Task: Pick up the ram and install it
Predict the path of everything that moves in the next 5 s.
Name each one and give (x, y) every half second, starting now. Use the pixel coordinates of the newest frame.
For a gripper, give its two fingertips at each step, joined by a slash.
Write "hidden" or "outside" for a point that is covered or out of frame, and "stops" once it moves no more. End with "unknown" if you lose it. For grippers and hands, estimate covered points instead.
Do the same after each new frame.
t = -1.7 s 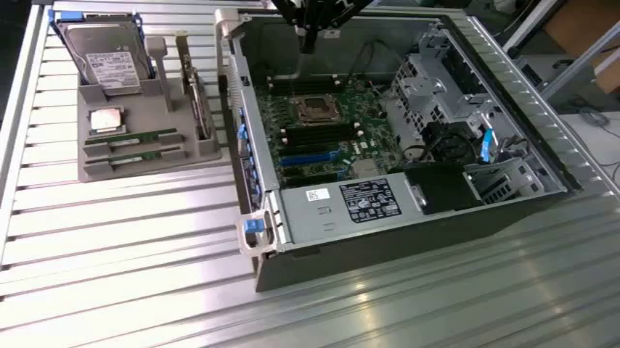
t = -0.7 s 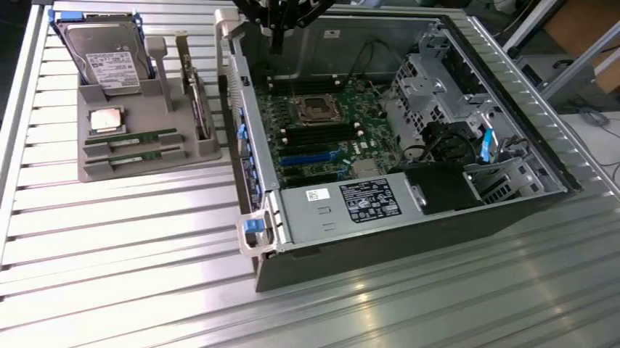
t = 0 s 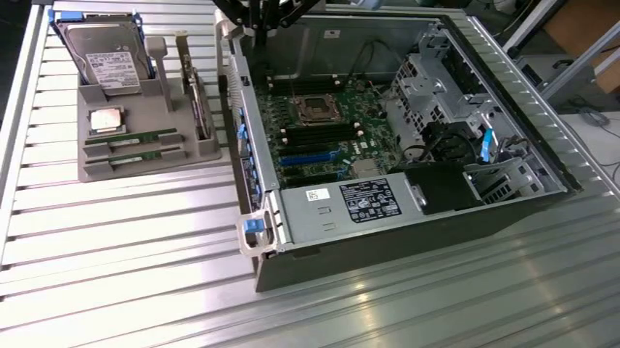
gripper: (260, 50)/(259, 50) (241, 50)/(241, 50) (223, 50)/(223, 50) (209, 51)/(208, 51) (196, 51)/(196, 51) (180, 51)/(180, 51) (160, 52)/(160, 52) (143, 52)/(143, 52) (129, 53)/(129, 53) stops

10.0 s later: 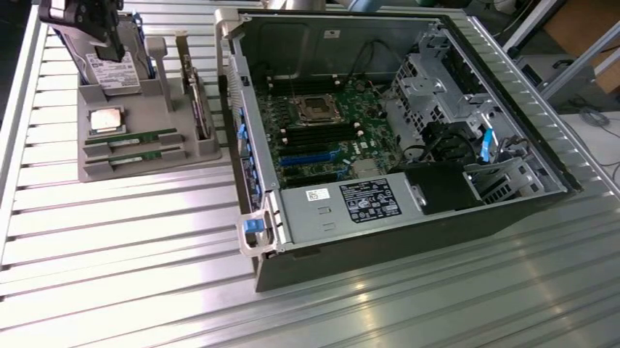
gripper: (114, 55)/(114, 55) (113, 56)/(113, 56) (113, 57)/(113, 57) (112, 57)/(112, 58) (112, 52)/(113, 64) (113, 54)/(114, 67) (116, 64)/(118, 76) (123, 74)/(124, 86) (129, 82)/(130, 94) (134, 90)/(135, 102) (130, 98)/(131, 110)

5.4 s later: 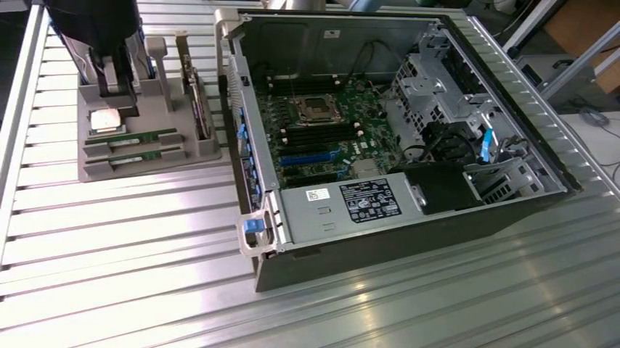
gripper: (128, 103)/(129, 114) (127, 110)/(128, 121) (126, 115)/(127, 127) (127, 121)/(128, 132) (128, 127)/(130, 138) (131, 136)/(132, 147) (132, 142)/(133, 153) (133, 148)/(134, 159) stops

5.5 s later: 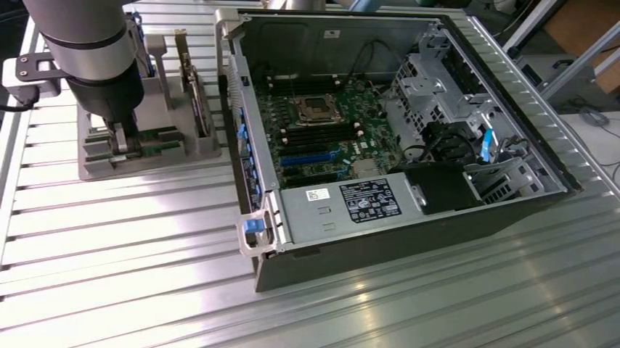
green RAM stick: (134, 154) (132, 148) (129, 144) (125, 137) (119, 126) (115, 116) (113, 105) (112, 95) (110, 84) (109, 74) (131, 71)
gripper: (133, 151)/(133, 153) (131, 147)/(131, 149) (129, 143)/(129, 145) (124, 133)/(125, 135) (120, 123)/(120, 125) (114, 109)/(114, 112) (109, 99)/(110, 102) (103, 85)/(103, 87) (95, 68)/(96, 70) (106, 68)/(106, 70) (127, 67)/(127, 70)

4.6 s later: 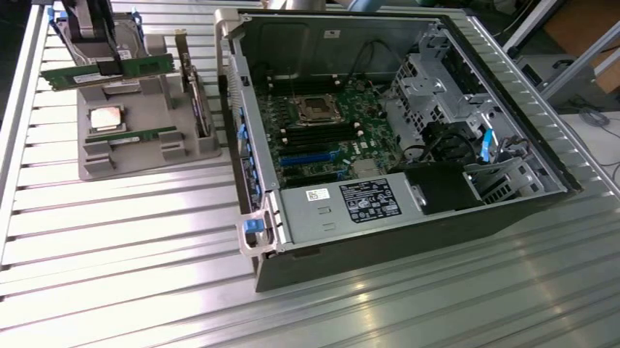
green RAM stick: (108, 72) (136, 71) (164, 71) (192, 70) (218, 70) (239, 69) (260, 69) (282, 68) (301, 68) (312, 70) (324, 73)
gripper: (111, 68)/(111, 70) (131, 67)/(131, 70) (153, 67)/(153, 69) (184, 67)/(184, 69) (225, 66)/(225, 68) (250, 66)/(251, 68) (276, 67)/(276, 68) (293, 66)/(294, 68) (310, 66)/(311, 68) (321, 68)/(322, 70) (328, 72)/(329, 74)

